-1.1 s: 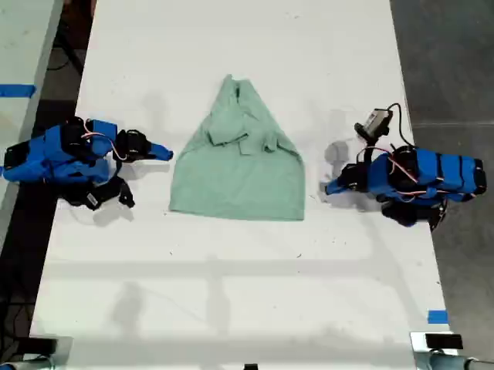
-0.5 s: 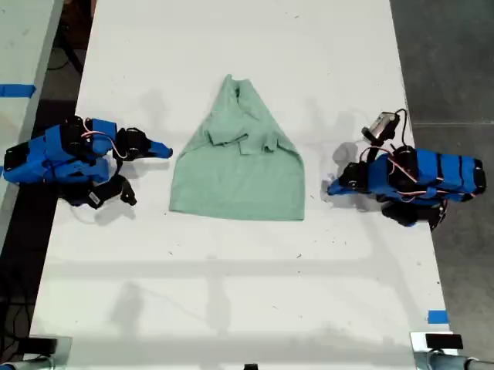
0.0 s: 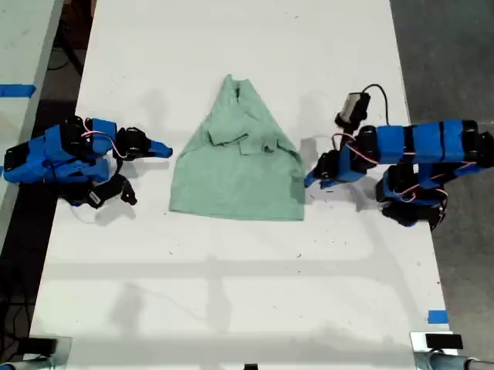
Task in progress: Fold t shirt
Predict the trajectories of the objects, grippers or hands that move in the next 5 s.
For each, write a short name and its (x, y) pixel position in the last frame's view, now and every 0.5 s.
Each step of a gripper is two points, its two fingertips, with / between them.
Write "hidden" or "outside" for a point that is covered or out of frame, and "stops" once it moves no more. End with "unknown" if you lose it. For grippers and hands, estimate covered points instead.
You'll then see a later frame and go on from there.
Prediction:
robot's right gripper: (317, 182)/(327, 185) (303, 182)/(314, 183) (310, 178)/(311, 178) (268, 166)/(269, 166) (258, 177)/(266, 177) (281, 165)/(290, 166) (319, 187)/(320, 187) (321, 191)/(322, 191) (323, 190)/(324, 190) stops

